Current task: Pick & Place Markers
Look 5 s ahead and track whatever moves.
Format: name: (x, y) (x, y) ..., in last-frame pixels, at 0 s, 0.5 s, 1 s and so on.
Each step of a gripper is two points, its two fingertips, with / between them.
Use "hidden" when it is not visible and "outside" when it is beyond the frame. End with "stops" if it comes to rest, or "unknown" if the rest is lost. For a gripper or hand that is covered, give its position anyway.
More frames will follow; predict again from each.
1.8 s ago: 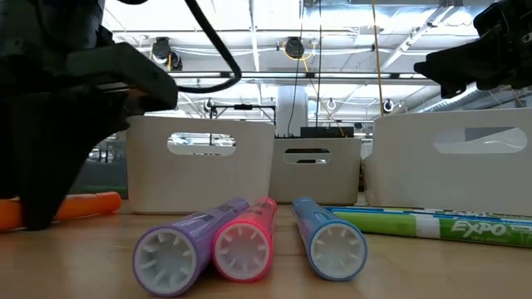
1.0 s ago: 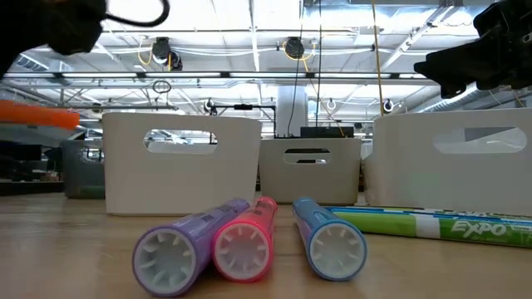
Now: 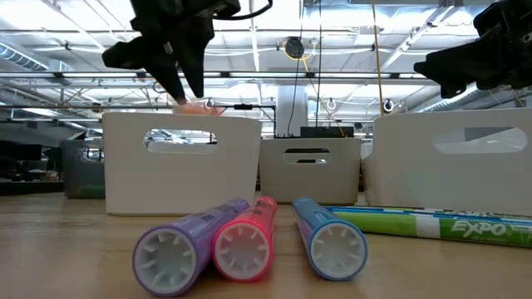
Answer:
green marker: (453, 228) (453, 228) (453, 228) (453, 228) (453, 228) (453, 228) (453, 228) (453, 228) (453, 228) (454, 231) (446, 194)
robot's left gripper: (181, 106)/(195, 99) (183, 105)/(202, 95) (231, 52)/(238, 43) (179, 35)/(177, 26) (137, 47)/(133, 41) (128, 59)/(122, 53) stops
robot's right gripper: (426, 81)/(417, 87) (426, 81)/(417, 87) (426, 81)/(417, 87) (426, 81)/(417, 87) (430, 53)/(420, 67) (432, 39)/(421, 58) outside outside (483, 113)/(448, 123) outside/(510, 257) outside/(510, 268)

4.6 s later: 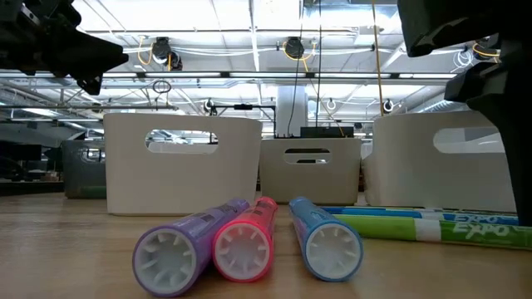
green marker: (454, 232) (444, 184) (434, 136) (424, 89) (326, 64) hidden hidden hidden hidden hidden hidden
beige plastic bin: (309, 171) (309, 171) (309, 171) (309, 171) (309, 171) (316, 171) (322, 171) stops
purple marker: (188, 246) (179, 246) (170, 246) (160, 246) (194, 246) (189, 246) (182, 246) (187, 246) stops
pink marker: (248, 239) (242, 239) (236, 239) (229, 239) (255, 239) (249, 239) (243, 239) (247, 239) stops
light blue marker: (325, 238) (319, 238) (312, 238) (306, 238) (320, 238) (313, 238) (307, 238) (311, 238) (316, 238) (321, 238) (322, 238)
robot's right gripper: outside/(508, 261) outside/(515, 273) (522, 269)/(519, 267) (489, 121)/(487, 122) (335, 54)/(336, 55) (335, 135)/(336, 135) (328, 151)/(330, 151) (312, 137)/(320, 140) outside outside (428, 143)/(402, 149)

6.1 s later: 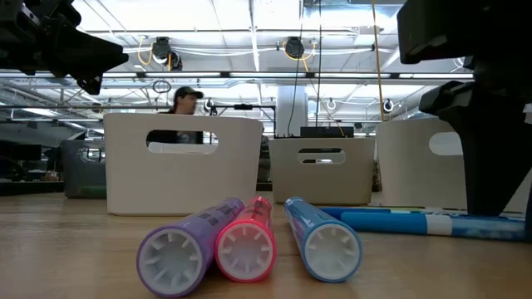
light blue marker: (464, 226) (465, 226) (457, 223) (449, 220) (455, 222) (463, 226) (463, 226) (462, 225) (420, 183) (351, 113) (298, 69)
robot's right gripper: (499, 262)/(458, 239) (494, 266)/(454, 242) (458, 199)/(430, 185) (427, 181)/(405, 169) (434, 243)/(409, 219) (431, 256)/(408, 231) (459, 285)/(431, 258) (452, 273)/(449, 270) (434, 199)/(432, 198) (310, 26)/(310, 29) (292, 72)/(293, 73)

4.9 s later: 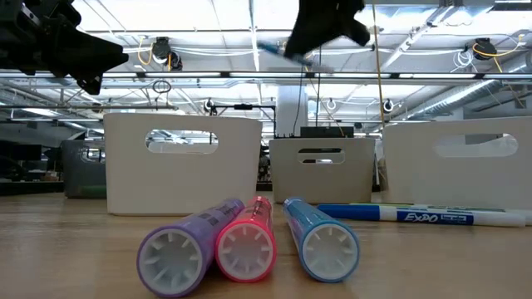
light blue marker: (295, 57) (309, 115) hidden hidden hidden hidden hidden hidden hidden hidden hidden
robot's right gripper: (285, 55)/(286, 56) (309, 128)/(311, 129) (304, 137)/(310, 139) (260, 83)/(265, 92) outside outside outside/(496, 182) (524, 222)/(495, 210) (495, 230)/(474, 216) outside/(504, 233) (520, 220)/(498, 214)

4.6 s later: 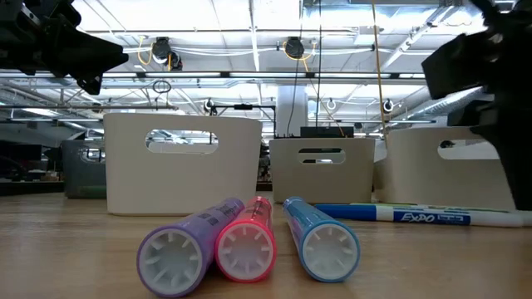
white marker with dark cap: (465, 214) (464, 214) (462, 213) (445, 189) (404, 129) (359, 79) (311, 77) (316, 114) hidden hidden hidden
robot's right gripper: outside/(517, 234) (497, 215)/(480, 209) (472, 232)/(461, 225) (470, 239)/(465, 235) (454, 209)/(453, 209) (354, 70)/(354, 72) (306, 89)/(307, 90) (320, 121)/(322, 122) (323, 130)/(331, 135) outside (371, 35)/(362, 51)

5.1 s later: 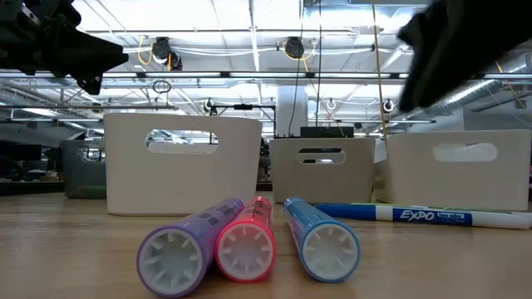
green marker: (436, 213) (436, 213) (439, 213) (435, 191) (410, 141) (386, 90) (352, 83) (314, 104) (315, 128) (318, 140) hidden
robot's right gripper: (391, 104)/(383, 108) (383, 190)/(378, 183) (385, 209)/(380, 201) (392, 235)/(388, 226) (392, 229)/(391, 227) (342, 113)/(341, 114) (309, 59)/(310, 61) (281, 91)/(283, 92) (294, 123)/(297, 124) (296, 131)/(302, 134) (269, 108)/(277, 117)

